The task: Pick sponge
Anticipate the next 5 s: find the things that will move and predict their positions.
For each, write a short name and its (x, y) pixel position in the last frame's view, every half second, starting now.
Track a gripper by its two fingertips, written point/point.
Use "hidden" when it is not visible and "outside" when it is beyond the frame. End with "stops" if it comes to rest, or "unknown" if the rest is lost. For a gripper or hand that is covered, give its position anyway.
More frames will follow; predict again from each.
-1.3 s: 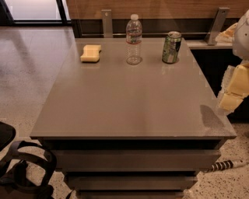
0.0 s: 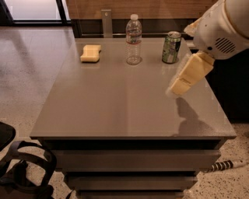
robot gripper: (170, 94)/(185, 30) (140, 93)/(162, 34) (119, 86)/(146, 34) (101, 76)/(132, 29) (95, 72)/(128, 26) (90, 67)/(121, 25) (82, 63)/(111, 26) (78, 64)/(106, 30) (77, 65)/(104, 37) (78, 64)/(105, 41) (78, 65)/(104, 44)

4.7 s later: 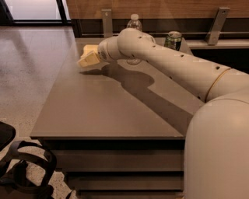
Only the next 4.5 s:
robot gripper: (79, 64)/(105, 42) (78, 66)/(104, 45) (77, 66)/(103, 47) (78, 65)/(101, 49) (82, 61)/(97, 51) (82, 61)/(97, 51) (82, 61)/(96, 51) (82, 61)/(96, 51) (82, 61)/(96, 51) (81, 59)/(95, 49)

